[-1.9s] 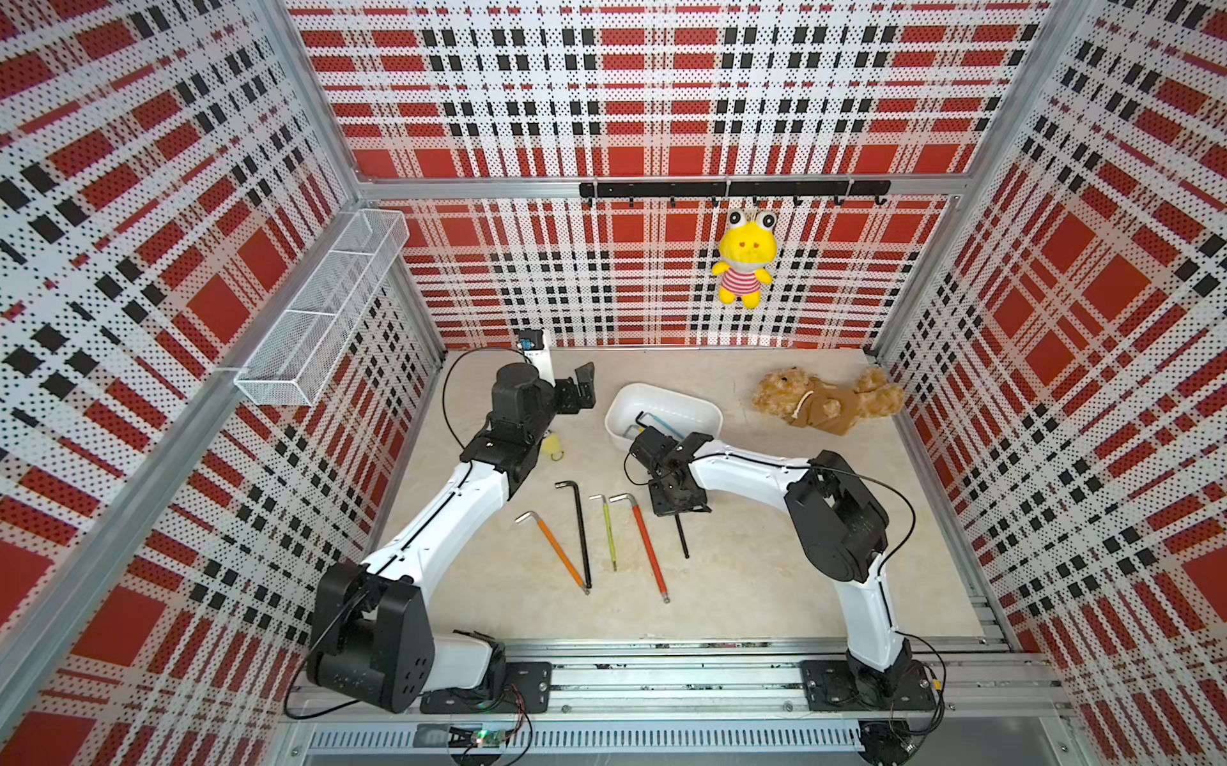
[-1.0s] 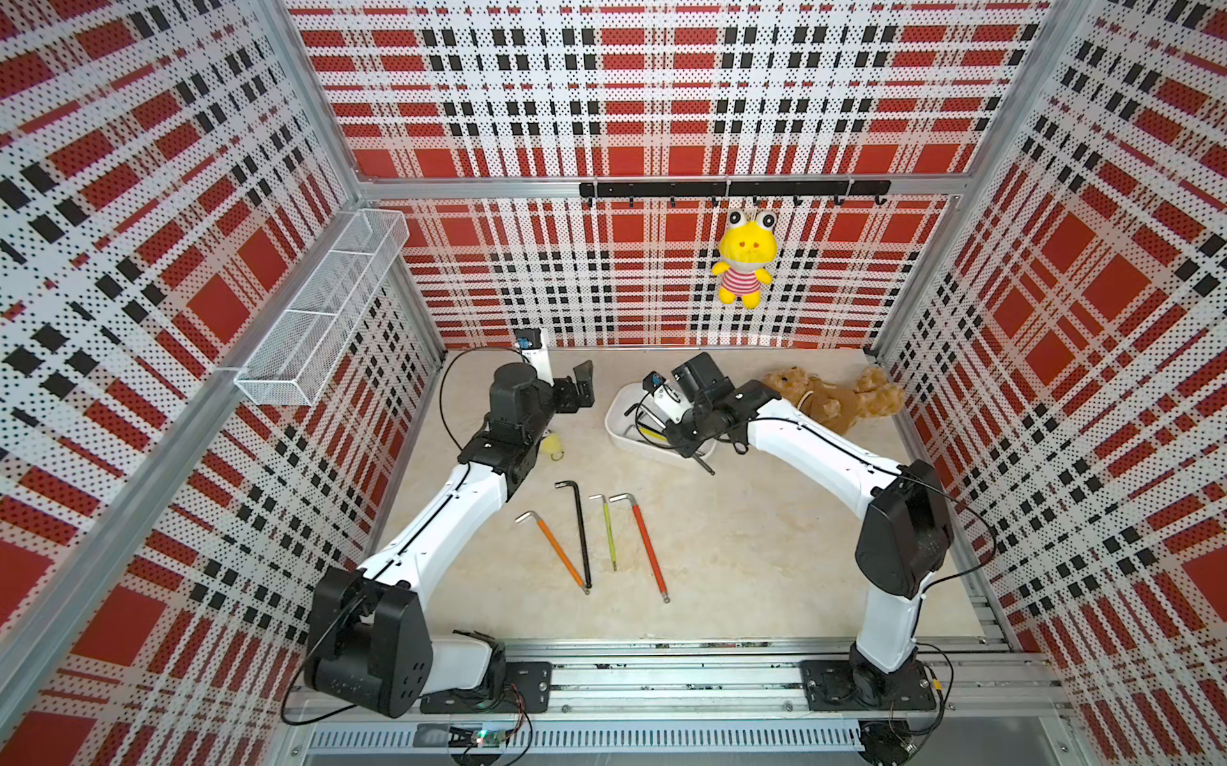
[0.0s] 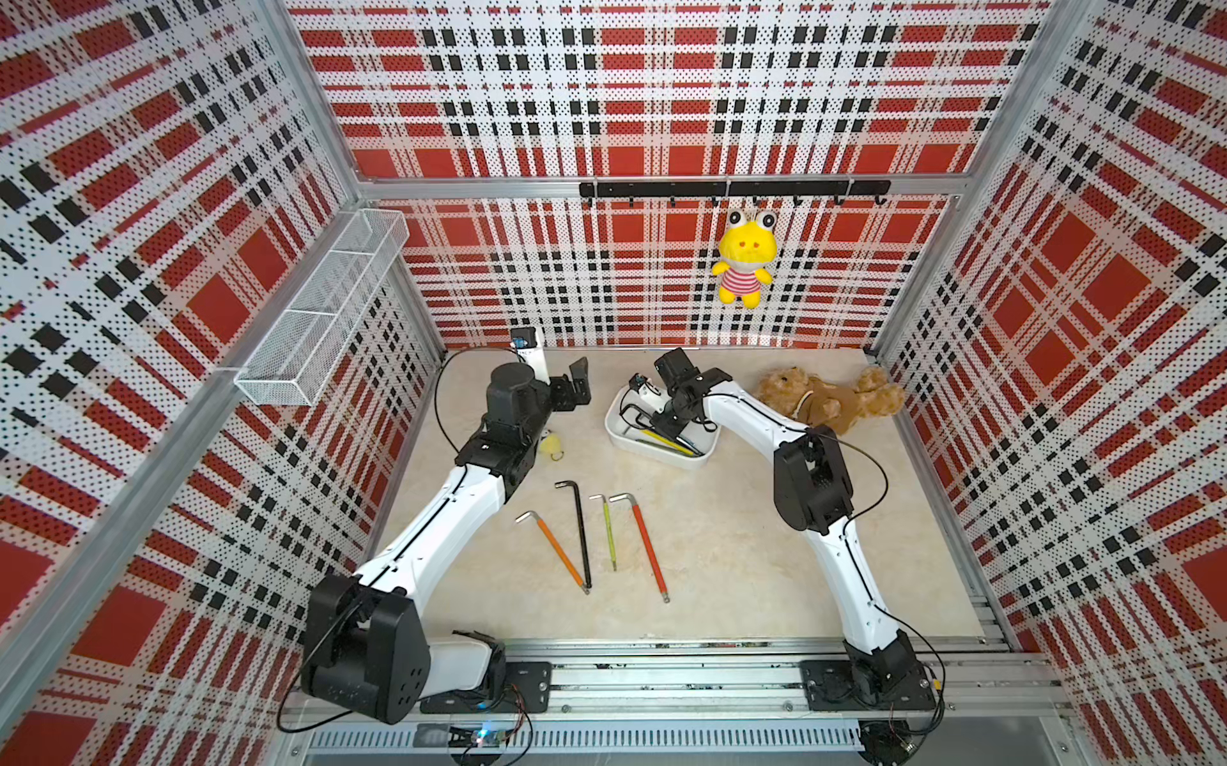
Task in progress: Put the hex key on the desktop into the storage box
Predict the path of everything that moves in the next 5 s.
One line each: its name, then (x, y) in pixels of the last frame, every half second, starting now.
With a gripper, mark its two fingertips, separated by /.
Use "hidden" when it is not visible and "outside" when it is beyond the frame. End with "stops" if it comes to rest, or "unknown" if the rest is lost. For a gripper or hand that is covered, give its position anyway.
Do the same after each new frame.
red hex key: (646, 544) (646, 544) (646, 544) (646, 544) (646, 544) (649, 545) (652, 545) (664, 508) (672, 442) (660, 411) (666, 421)
left gripper: (585, 358)/(548, 358) (585, 358)/(548, 358) (585, 358)/(548, 358) (585, 358)/(548, 358) (585, 358)/(548, 358) (584, 358)/(548, 358) (583, 358)/(547, 358) (578, 358)/(539, 359) (570, 357)/(527, 359) (561, 352)/(515, 357) (554, 349)/(506, 356)
right gripper: (663, 431)/(671, 427) (662, 424)/(676, 417) (660, 446)/(676, 439) (650, 508)/(667, 501) (635, 534)/(652, 529) (640, 537)/(653, 533) (646, 541)/(655, 537) (660, 506)/(667, 501) (670, 444)/(677, 438) (659, 415)/(667, 410) (662, 422)/(670, 417)

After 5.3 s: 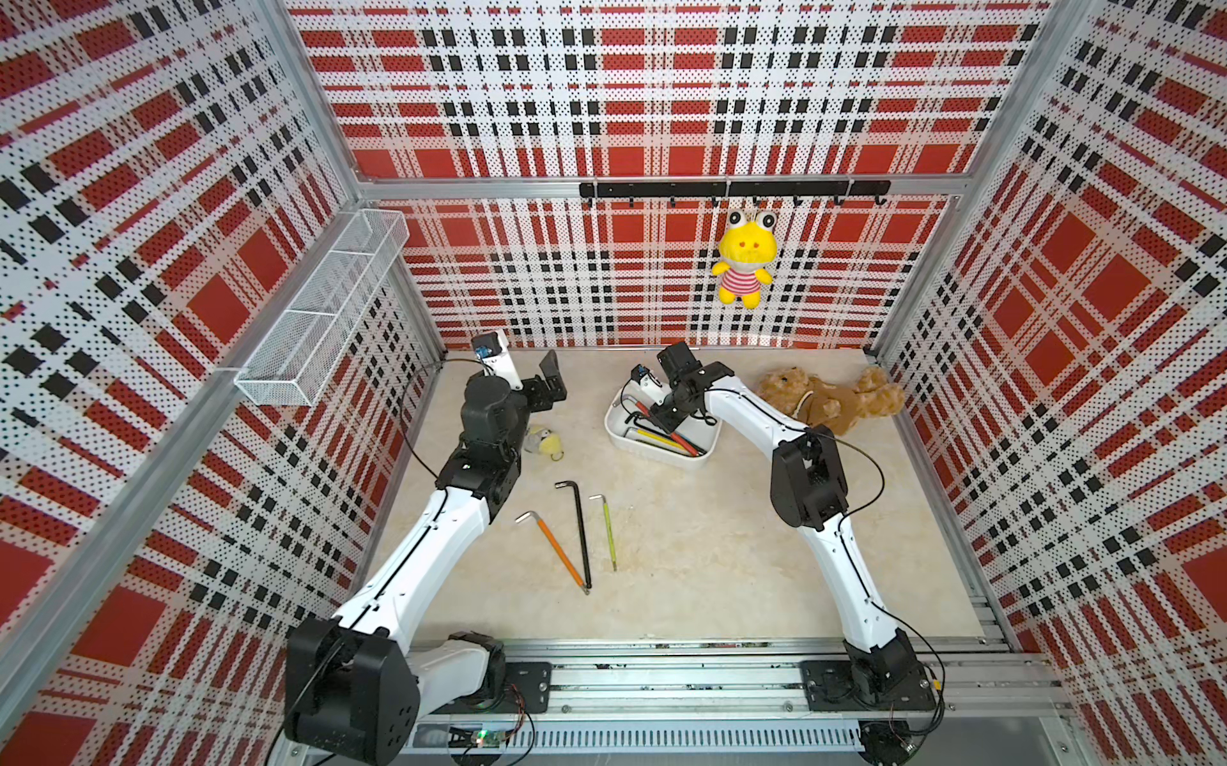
lime green hex key: (608, 530) (608, 530) (608, 530) (608, 530) (608, 530) (608, 530) (608, 530) (611, 530) (618, 527) (650, 514) (663, 442)
right gripper: (663, 427)/(671, 421) (661, 431)/(675, 423) (649, 418)/(664, 411) (616, 481)/(634, 473) (603, 516)/(621, 510) (598, 537)/(618, 531) (600, 542)/(617, 536) (607, 542)/(617, 538) (616, 538)/(624, 534) (651, 526)/(659, 522) (668, 459)/(676, 455)

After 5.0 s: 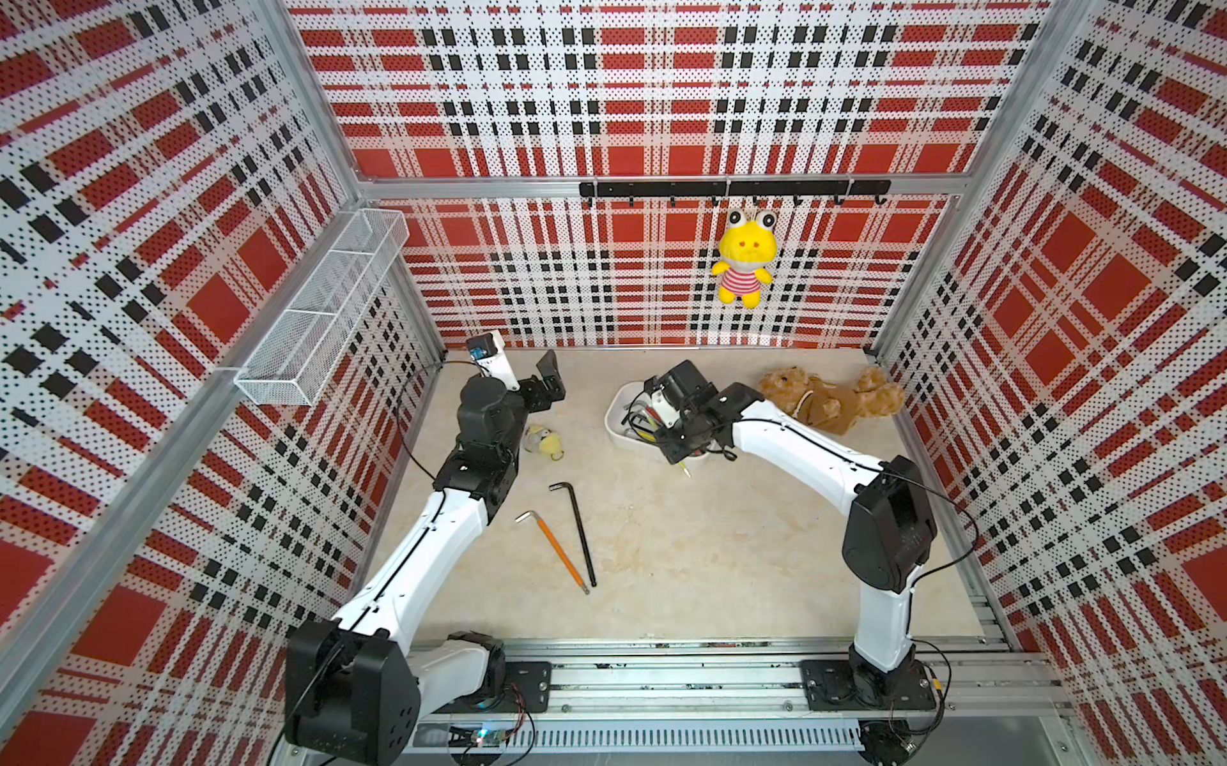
lime green hex key: (663, 437) (658, 404) (658, 422) (658, 429) (658, 433) hidden (658, 433) stops
right gripper: (669, 454)/(677, 450) (661, 416)/(669, 410) (661, 429)/(669, 424) (661, 434)/(670, 429) (660, 433)/(676, 425) (642, 469)/(658, 461) (593, 516)/(611, 509) (573, 533)/(592, 527) (572, 545)/(591, 539) (577, 547)/(592, 541) (588, 544)/(597, 540)

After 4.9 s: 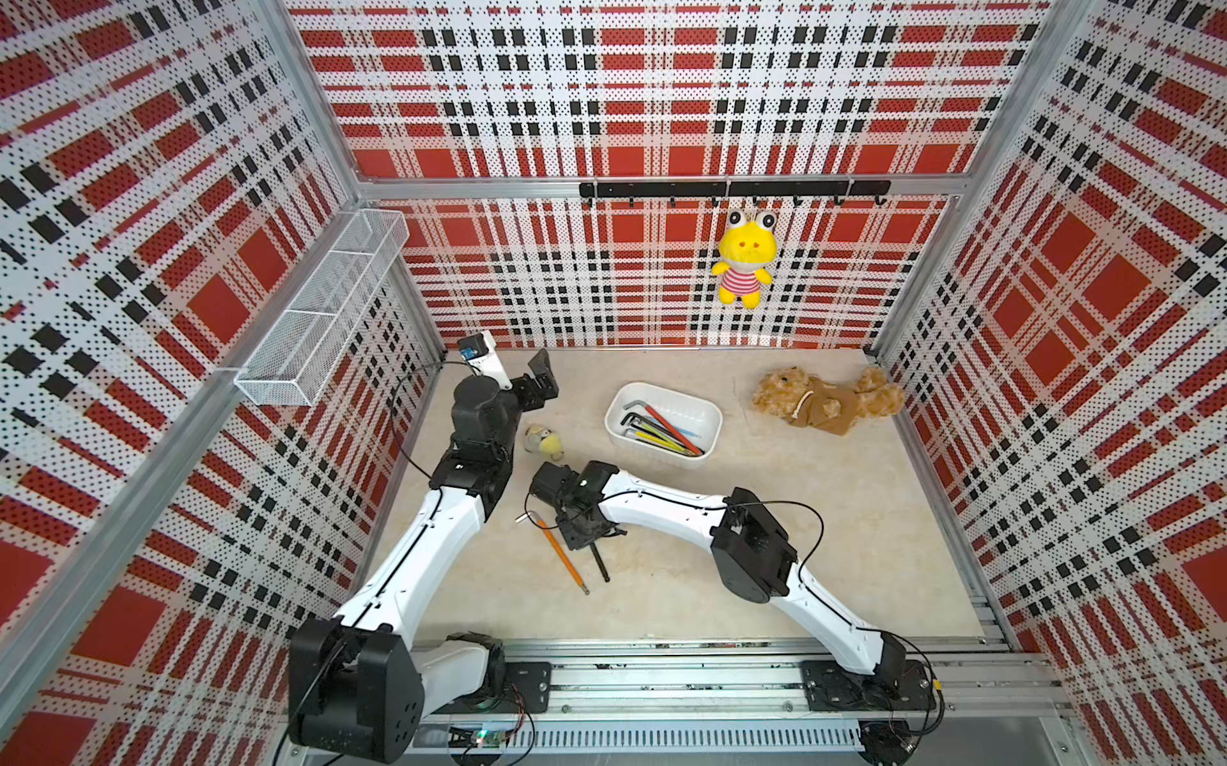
large black hex key: (585, 529) (588, 529) (621, 509) (653, 435) (660, 403) (662, 412) (665, 423) stops
right gripper: (587, 544)/(596, 540) (591, 544)/(599, 540) (626, 524)/(634, 519) (662, 453)/(670, 447) (667, 417)/(675, 411) (668, 423)/(676, 417) (669, 431)/(677, 426) (666, 433)/(678, 426) (658, 439)/(673, 431) (585, 516)/(600, 509) (557, 556)/(574, 548)

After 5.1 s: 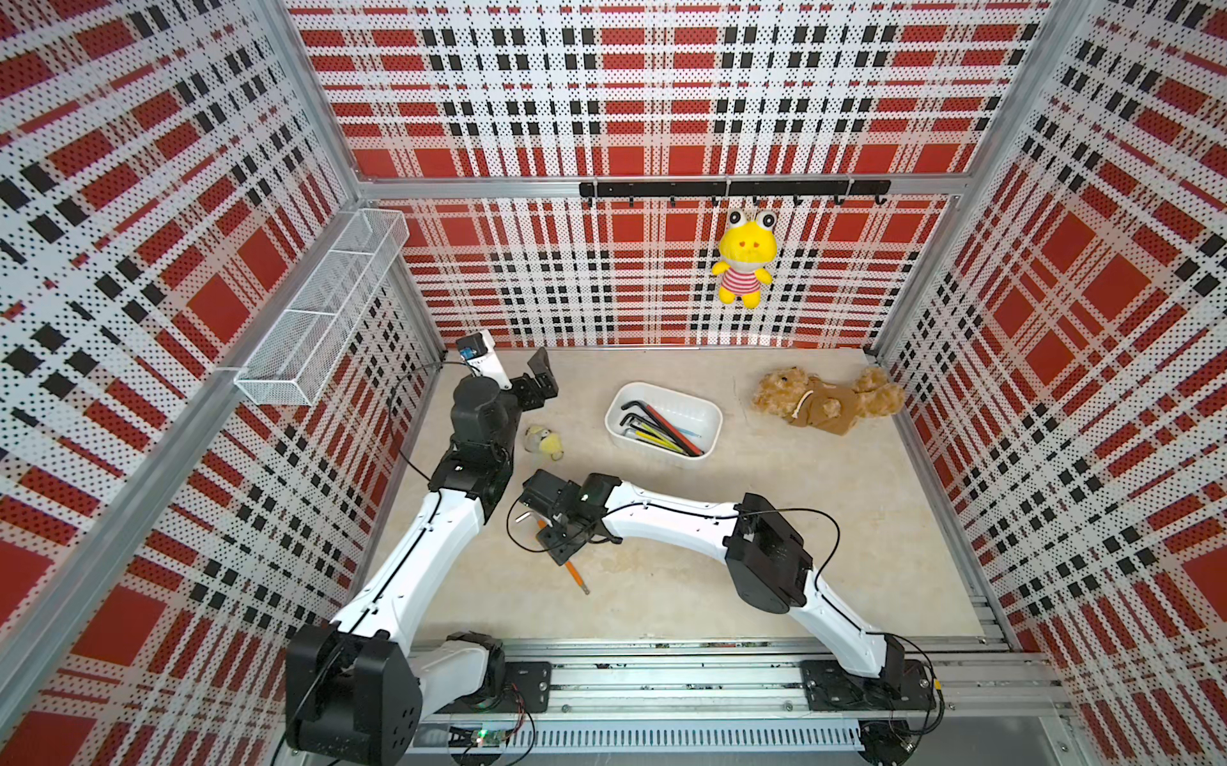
orange hex key: (558, 550) (558, 550) (560, 548) (585, 526) (621, 463) (660, 406) (667, 421) stops
left gripper: (544, 347)/(493, 356) (544, 347)/(493, 356) (544, 347)/(493, 356) (544, 347)/(493, 356) (544, 347)/(493, 356) (543, 347)/(493, 356) (543, 347)/(493, 356) (540, 349)/(491, 358) (527, 380)/(481, 389) (510, 426)/(467, 433) (508, 435)/(464, 444)
right gripper: (554, 561)/(571, 553) (560, 569)/(575, 561) (569, 565)/(577, 559) (593, 542)/(601, 536) (629, 481)/(637, 475) (667, 419)/(675, 414) (671, 431)/(679, 425) (668, 435)/(683, 427) (706, 437)/(727, 430) (771, 443)/(800, 437) (791, 446)/(829, 442)

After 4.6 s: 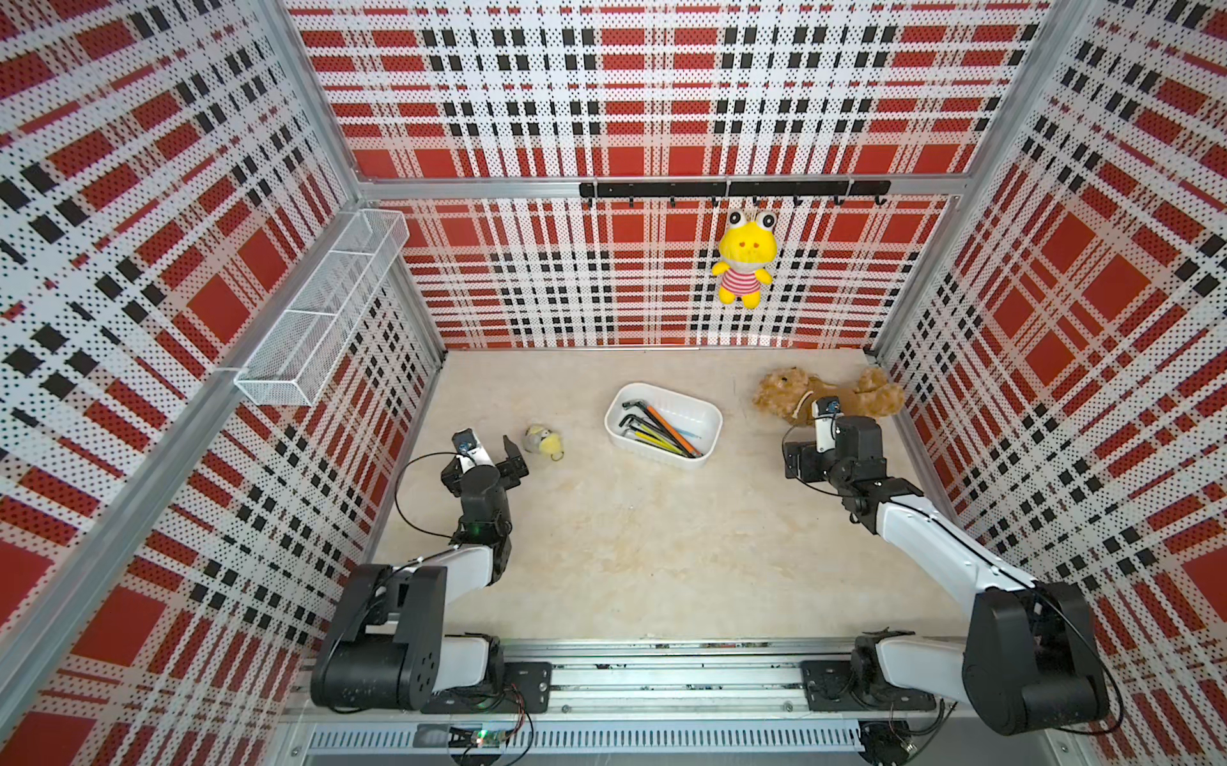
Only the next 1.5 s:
right gripper: (784, 444)/(815, 439) (792, 446)/(832, 442) (798, 442)/(842, 442) (798, 440)/(842, 440)

